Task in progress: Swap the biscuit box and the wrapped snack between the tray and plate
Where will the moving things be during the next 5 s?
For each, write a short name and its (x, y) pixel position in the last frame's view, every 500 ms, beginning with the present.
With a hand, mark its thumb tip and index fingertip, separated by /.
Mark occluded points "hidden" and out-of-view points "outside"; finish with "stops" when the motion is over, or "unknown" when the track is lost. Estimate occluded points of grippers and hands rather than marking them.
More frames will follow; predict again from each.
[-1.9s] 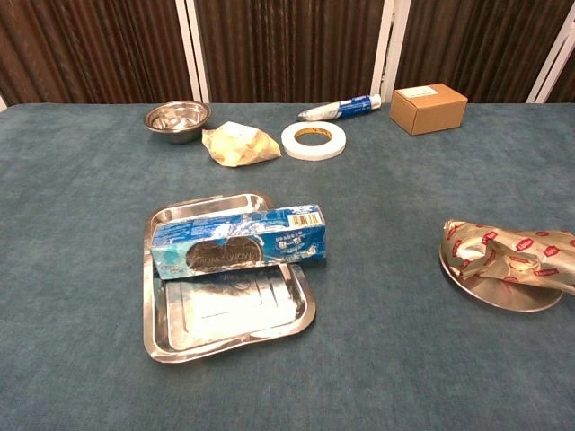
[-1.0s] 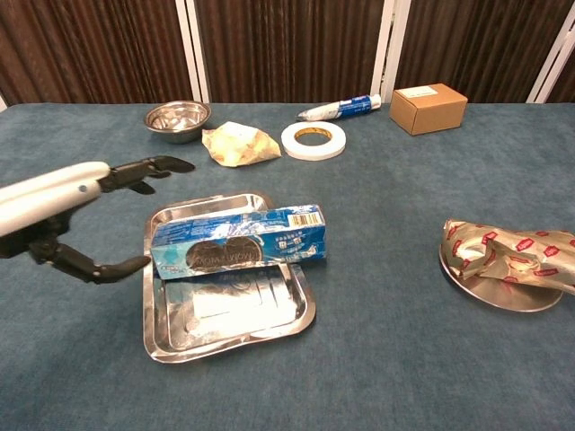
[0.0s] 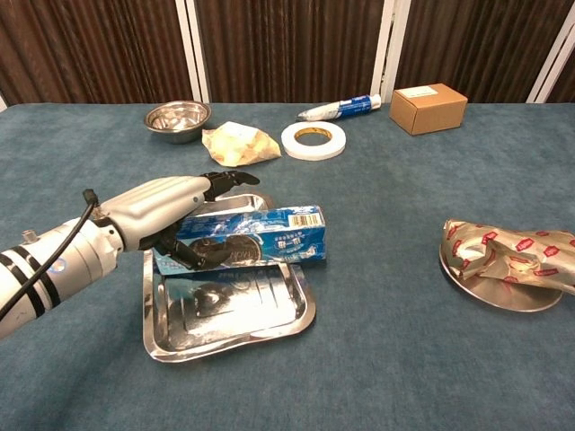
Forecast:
blue biscuit box: (239, 239) (243, 237) (297, 173) (357, 169) (372, 198) stops
gold wrapped snack with red logos: (512, 256) (512, 256) (512, 256) (512, 256) (512, 256) (512, 256) (512, 256) (509, 260) (515, 231) (469, 260) (397, 333)
left robot hand: (230, 253)/(258, 181) (236, 249)/(249, 207) (289, 186)/(296, 144) (350, 174)/(360, 133) (352, 180)/(373, 115) (281, 171)/(302, 90) (97, 204)/(130, 108) (78, 195)/(107, 100) (70, 192)/(100, 97) (57, 182)/(84, 86) (37, 176)/(61, 80)
right robot hand: outside outside outside outside outside outside (573, 301)/(535, 233) (532, 286)/(517, 242) (533, 262)/(553, 223) (492, 285)/(504, 229) (449, 302)/(389, 187)

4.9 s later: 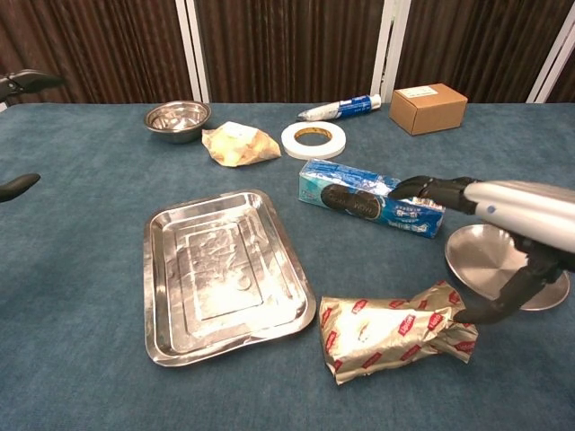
blue biscuit box: (372, 198) (372, 198) (374, 201) (389, 186) (457, 182) (508, 226) (521, 253) stops
gold wrapped snack with red logos: (397, 333) (397, 333) (397, 333) (397, 333) (397, 333) (397, 333) (397, 333) (397, 333) (397, 333) (403, 338) (391, 317)
left robot hand: (39, 177)/(63, 81) (29, 172)/(53, 76) (18, 169)/(42, 72) (9, 168)/(32, 69) (25, 192)/(59, 89) (54, 228)/(100, 126) (73, 254)/(126, 149) (174, 339)/(243, 214) (356, 380)/(408, 265) (397, 368)/(429, 312) (396, 325)/(405, 294)
right robot hand: (456, 317)/(391, 195) (417, 245)/(383, 154) (380, 209)/(372, 149) (367, 201)/(373, 156) (437, 197)/(436, 149) (504, 243)/(474, 171) (573, 193)/(532, 131) outside outside outside outside

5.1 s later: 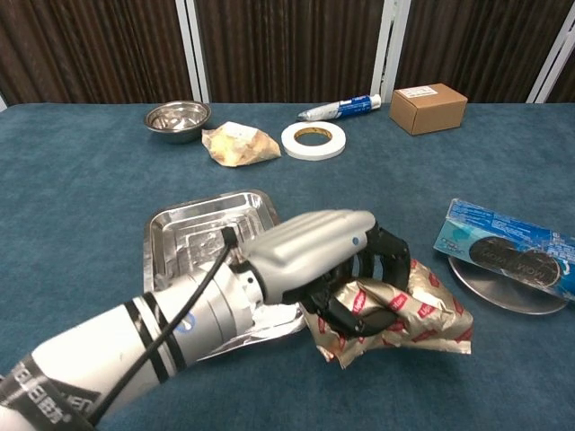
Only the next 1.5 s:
gold wrapped snack with red logos: (388, 312) (207, 240) (195, 252) (195, 252)
left robot hand: (395, 316)/(400, 287) (211, 239)/(216, 218) (187, 215)/(224, 132) outside

